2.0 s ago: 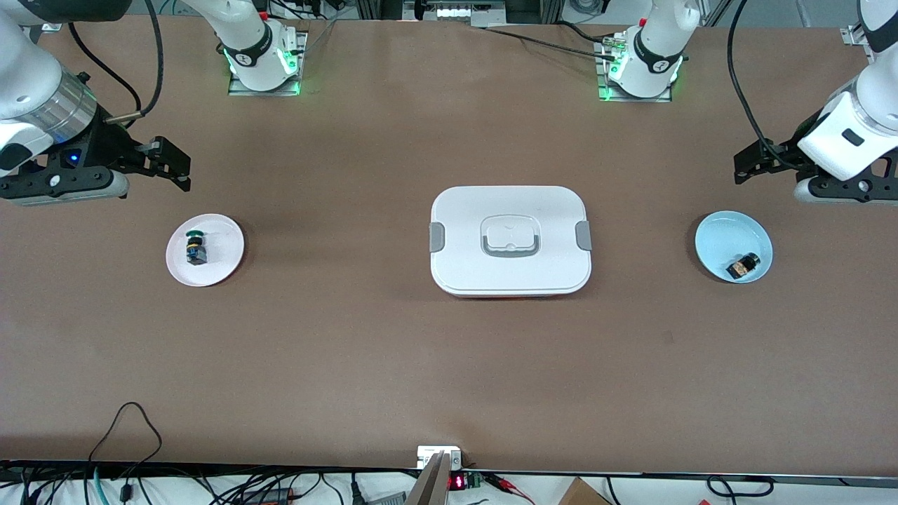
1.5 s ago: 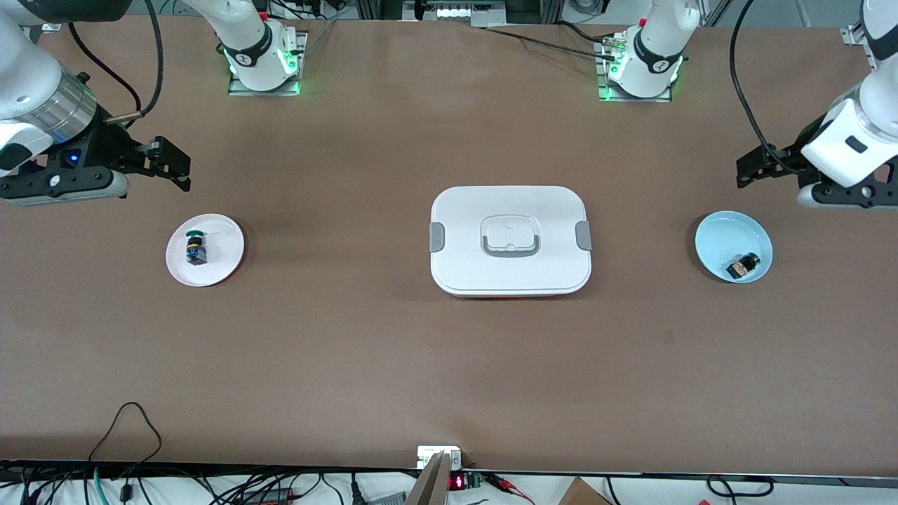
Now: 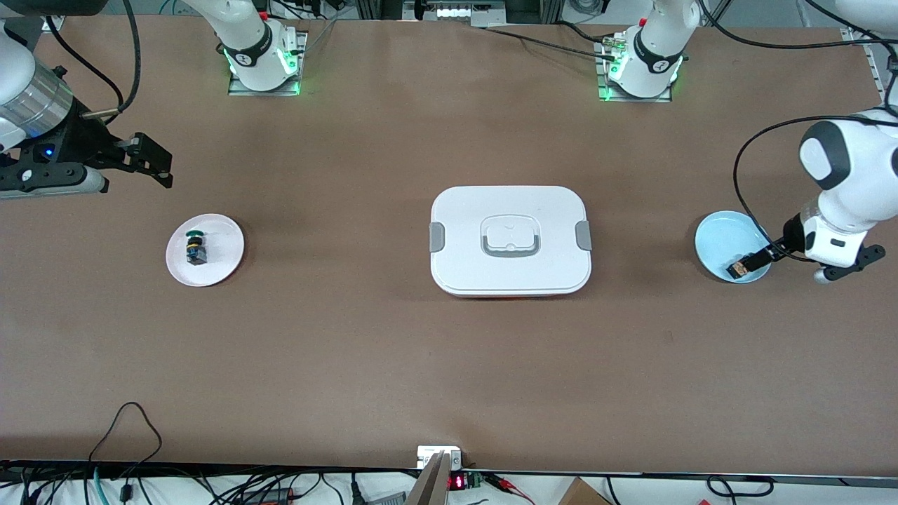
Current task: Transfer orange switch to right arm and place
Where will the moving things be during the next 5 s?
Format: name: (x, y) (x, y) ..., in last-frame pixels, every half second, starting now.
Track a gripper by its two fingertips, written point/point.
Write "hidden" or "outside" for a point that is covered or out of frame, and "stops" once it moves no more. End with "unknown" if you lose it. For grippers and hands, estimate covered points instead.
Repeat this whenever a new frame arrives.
orange and black switch: (744, 265) (744, 265) (744, 265) (744, 265) (744, 265) (746, 266) (750, 266) (721, 257) (642, 246) (561, 231) (481, 211)
robot's left gripper: (749, 268)/(781, 252) (730, 276)/(759, 260) (737, 277)/(765, 261) (733, 275)/(761, 259) (733, 273)/(760, 257) (731, 272)/(752, 260) (741, 273)/(763, 261) (709, 261)/(734, 255) (633, 248)/(652, 261) (547, 216)/(559, 246) (466, 184)/(469, 224)
robot's right gripper: (111, 186)/(169, 182) (104, 170)/(163, 166) (100, 164)/(160, 161) (99, 164)/(158, 162) (95, 169)/(154, 167) (103, 169)/(161, 167) (130, 173)/(184, 167) (205, 188)/(244, 177) (280, 204)/(301, 188) (351, 207)/(360, 194) (408, 202)/(411, 196)

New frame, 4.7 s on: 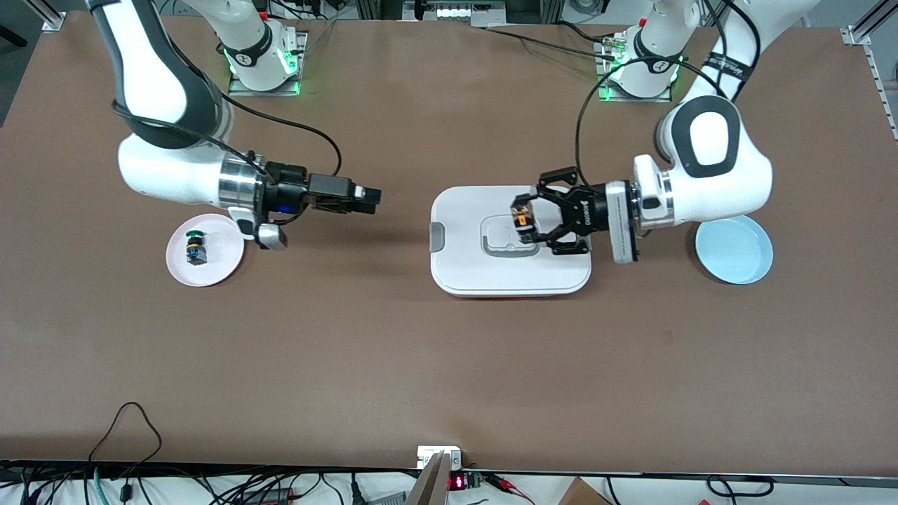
orange and black switch: (525, 222) (456, 205) (444, 204) (443, 203) (444, 203) (445, 203) (445, 202) (435, 199) (393, 203) (314, 216) (244, 230)
robot's left gripper: (515, 202)/(522, 238) (446, 183)/(450, 223) (435, 180)/(439, 220) (435, 180)/(439, 220) (435, 181)/(439, 221) (436, 182)/(440, 222) (436, 182)/(440, 222) (441, 176)/(446, 229) (444, 177)/(448, 229) (476, 189)/(480, 237) (492, 190)/(501, 233)
robot's right gripper: (377, 207)/(383, 197) (425, 196)/(429, 190) (429, 195)/(433, 189) (438, 195)/(444, 189) (443, 193)/(448, 189) (449, 193)/(452, 190) (450, 193)/(452, 191) (446, 188)/(448, 186) (401, 194)/(407, 190) (301, 214)/(315, 208) (227, 225)/(245, 220)

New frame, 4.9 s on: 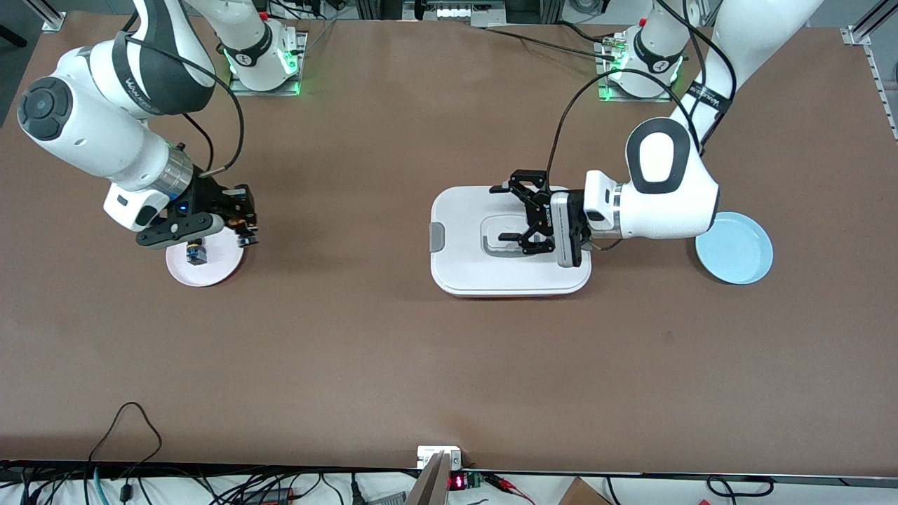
orange and black switch: (247, 229) (222, 236) (219, 242) (220, 248) stops
robot's left gripper: (490, 191)/(498, 235) (519, 187)/(538, 223) (582, 183)/(618, 211) (661, 181)/(715, 194) (692, 187)/(748, 193) (745, 215)/(798, 209) (737, 172)/(792, 166) stops
robot's right gripper: (235, 224)/(253, 220) (207, 228)/(225, 225) (209, 235)/(226, 233) (209, 246)/(225, 245) (213, 246)/(229, 245) (208, 244)/(230, 243) (177, 244)/(218, 241) (119, 189)/(172, 184) (99, 173)/(155, 169) (101, 181)/(157, 177) (88, 181)/(146, 177)

